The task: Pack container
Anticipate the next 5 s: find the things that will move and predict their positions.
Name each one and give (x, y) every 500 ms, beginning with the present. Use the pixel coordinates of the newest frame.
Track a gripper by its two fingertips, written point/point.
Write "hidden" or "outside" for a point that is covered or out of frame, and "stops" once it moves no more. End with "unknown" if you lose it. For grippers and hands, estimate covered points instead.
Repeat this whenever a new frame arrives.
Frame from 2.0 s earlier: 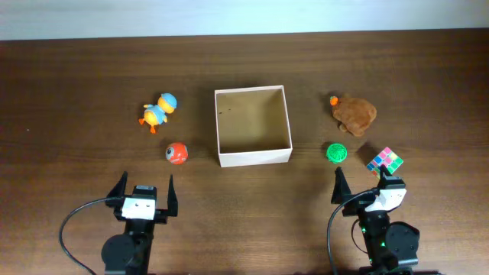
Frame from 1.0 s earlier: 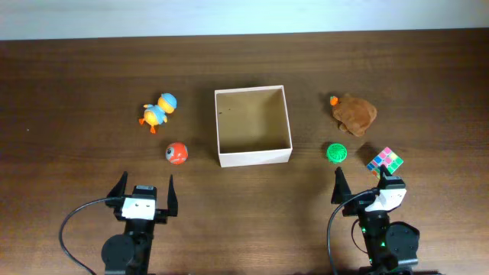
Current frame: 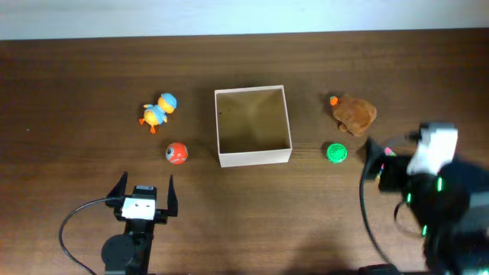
multicolored puzzle cube: (385, 163) (385, 163) (385, 163) (385, 163) (385, 163) (385, 163) (384, 163) (384, 164) (382, 161) (369, 139) (336, 108)
robot's right gripper: (368, 137)/(417, 138) (336, 121)/(377, 120) (329, 123)/(363, 136) (372, 140)/(401, 164) (378, 149)/(405, 178) (379, 146)/(398, 175) (376, 151)/(391, 174) (379, 155)/(389, 170) (375, 156)/(386, 170) (365, 126)/(379, 136) (300, 96)/(314, 95)

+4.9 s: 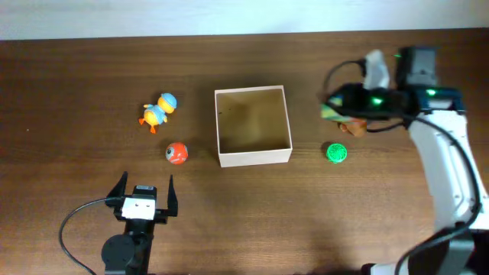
multicolored puzzle cube: (336, 108) hidden hidden hidden hidden (267, 111) hidden hidden hidden hidden hidden
robot's right gripper: (320, 99)/(334, 100) (246, 105)/(263, 99) (256, 94)/(275, 91) (257, 100)/(275, 98) (263, 100)/(281, 100) (259, 97)/(285, 98) (253, 103)/(253, 103) (246, 96)/(246, 96) (249, 98)/(249, 98) (253, 98)/(254, 98) (249, 98)/(254, 97)

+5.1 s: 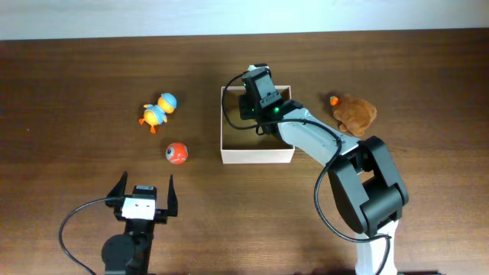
robot's right gripper: (248, 98)/(254, 97) (247, 102)/(252, 101) (250, 105)/(255, 104) (257, 101)/(262, 100) (255, 104)/(261, 102) (230, 100)/(265, 88) (313, 82)/(357, 86) (339, 87)/(377, 97) (340, 95)/(376, 99) (344, 104)/(378, 107) (343, 109)/(366, 111)

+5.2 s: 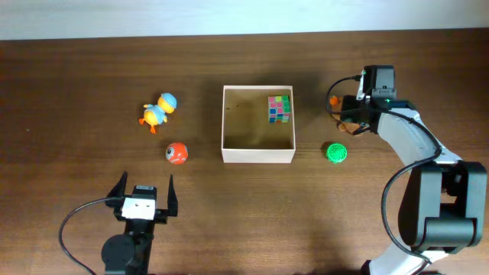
brown plush animal: (352, 115) (352, 115) (351, 115) (353, 86) (280, 85) (250, 97) (249, 102) (250, 125) stops
robot's right gripper: (345, 109)/(364, 111) (353, 110)/(354, 110) (351, 109)/(351, 109) (351, 78)/(352, 78) (280, 82)/(280, 82) (255, 92)/(256, 92) (254, 97)/(254, 97) (244, 105)/(263, 94) (247, 118)/(247, 118) (238, 138)/(238, 138) (249, 131)/(249, 131)

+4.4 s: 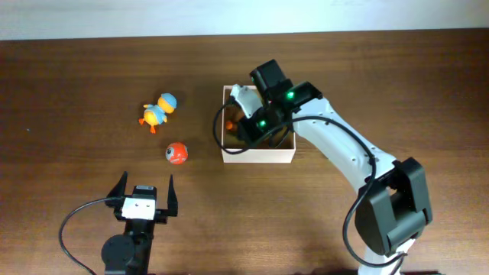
robot's right gripper: (237, 137)/(238, 137) (247, 128)/(247, 128) (250, 133)/(250, 133) (248, 125)/(248, 125) (247, 124)/(247, 124) (236, 131)/(236, 131) (237, 130)/(237, 130) (239, 122)/(240, 122) (238, 128)/(238, 128) (226, 140)/(226, 140) (225, 134)/(235, 127)

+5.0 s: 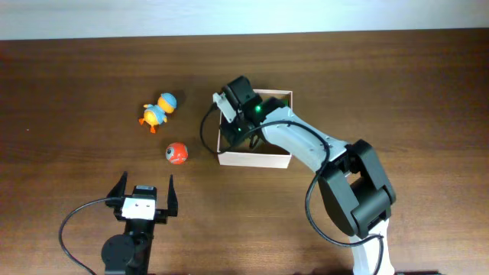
robot's right gripper: (225, 134)/(235, 127) (222, 131)/(233, 123) (234, 141)/(240, 136) (241, 149)/(246, 145) (246, 154)/(249, 149) (230, 116)/(241, 102) (310, 77)/(329, 75) (327, 114)/(346, 114) (329, 143)/(349, 145) (323, 153)/(344, 156) (325, 153)/(339, 155)

